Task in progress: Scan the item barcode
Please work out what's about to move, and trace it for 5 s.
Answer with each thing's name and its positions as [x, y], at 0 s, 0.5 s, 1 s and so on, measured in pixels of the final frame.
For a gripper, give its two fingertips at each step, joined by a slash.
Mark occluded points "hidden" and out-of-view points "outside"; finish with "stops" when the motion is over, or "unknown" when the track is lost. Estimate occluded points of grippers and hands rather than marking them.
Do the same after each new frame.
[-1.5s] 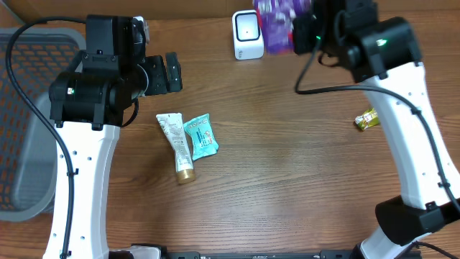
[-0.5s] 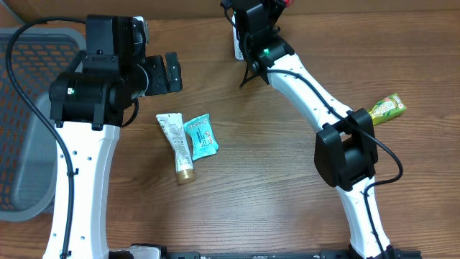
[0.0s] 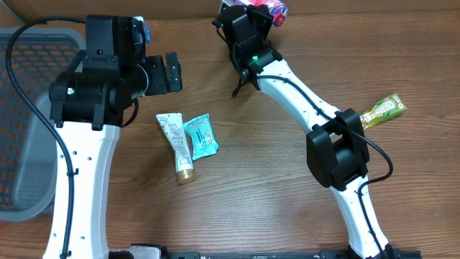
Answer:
purple package: [264, 9] [260, 21] [255, 34] [246, 50] [338, 70] [365, 90] [368, 93] stops
robot's right gripper: [265, 10]/[266, 9] [268, 16]/[268, 15] [256, 23]/[257, 22] [266, 46]/[267, 46] [361, 74]/[361, 75] [366, 96]/[384, 114] [340, 73]/[360, 89] [234, 106]/[253, 111] [207, 135]/[222, 138] [207, 142]/[214, 144] [209, 143]/[215, 145]

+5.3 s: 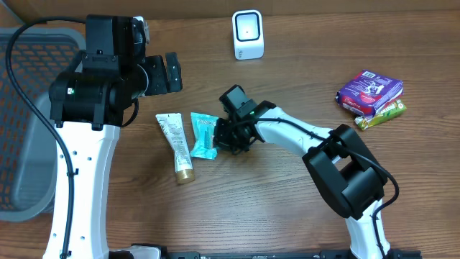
teal wipes packet: [205, 136] [215, 141] [215, 141] [214, 140] [216, 138] [235, 131] [254, 124] [262, 119] [263, 116] [265, 114] [262, 110]
robot's right gripper: [218, 148]/[218, 148] [254, 129]/[256, 129] [200, 143]/[222, 133] [207, 146]/[224, 137] [221, 149]/[228, 143] [258, 125]/[264, 120] [260, 116]/[277, 107] [258, 142]/[272, 128] [263, 126]/[278, 111] [276, 123]/[287, 113] [267, 128]/[284, 122]

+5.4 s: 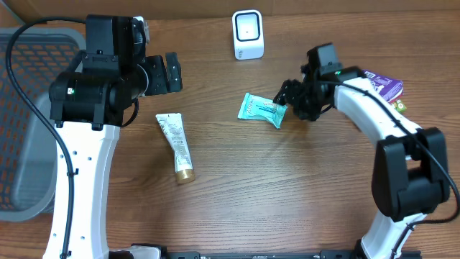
teal wipes packet: [262, 110] [256, 108] [257, 111] [260, 116] [262, 120] [262, 120] [262, 120] [257, 120] [253, 121] stops
robot's right gripper: [274, 103]/[293, 112] [262, 112]/[274, 123] [267, 116]/[267, 116] [286, 118]/[286, 118] [273, 113]/[304, 121] [270, 113]/[291, 132] [269, 123]/[284, 141] [267, 120]/[278, 134] [265, 124]/[265, 124] [281, 110]/[281, 110] [260, 124]/[280, 110]

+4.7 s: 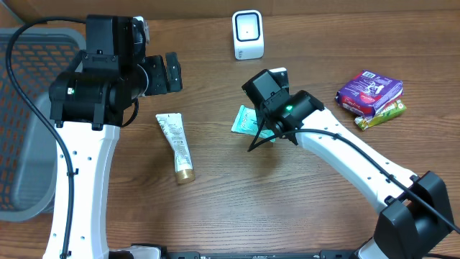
teal wipes packet: [254, 124] [254, 124] [254, 124] [248, 125] [254, 124] [272, 115] [289, 100] [276, 107] [264, 116] [264, 119] [260, 118]
robot's right gripper: [270, 111]/[284, 109] [264, 126]/[282, 112] [265, 127]/[283, 116] [257, 128]/[273, 120] [262, 128]/[263, 128] [295, 108]/[295, 108] [294, 110]/[294, 110] [278, 118]/[281, 117] [254, 142]/[262, 136] [260, 110]/[278, 113] [261, 121]/[274, 131]

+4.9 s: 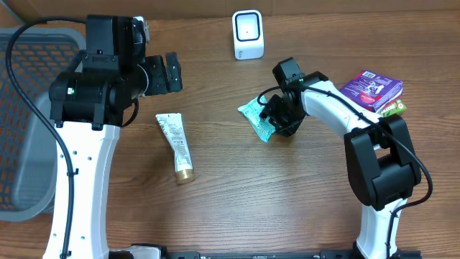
teal wipes packet: [260, 119] [257, 114] [259, 113] [252, 113] [245, 113] [238, 114] [252, 122] [267, 129] [266, 130] [265, 131] [259, 134]
robot's right gripper: [262, 122]/[276, 132] [263, 117]/[278, 124] [275, 110]/[294, 115] [263, 106]/[274, 115] [258, 110]/[268, 118] [254, 116]/[255, 117] [259, 122]/[259, 122] [285, 109]/[299, 108] [277, 123]/[295, 116] [268, 126]/[282, 120] [266, 126]/[273, 124]

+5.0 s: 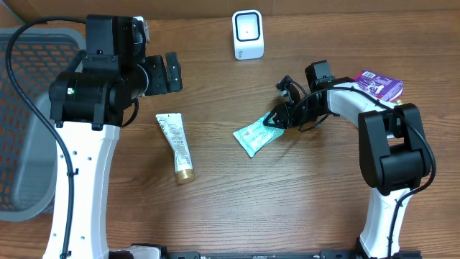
teal wipes packet: [259, 134] [259, 134] [256, 134] [264, 108] [272, 82] [280, 55] [243, 23] [248, 7] [246, 1] [251, 3] [259, 4]
robot's right gripper: [266, 126]/[273, 124] [266, 125]/[274, 124] [263, 126]/[270, 123] [270, 134]/[270, 134] [286, 79]/[286, 79] [298, 45]/[298, 45] [269, 14]/[269, 14] [246, 5]/[246, 5] outside [250, 2]/[250, 2] [255, 3]/[255, 3]

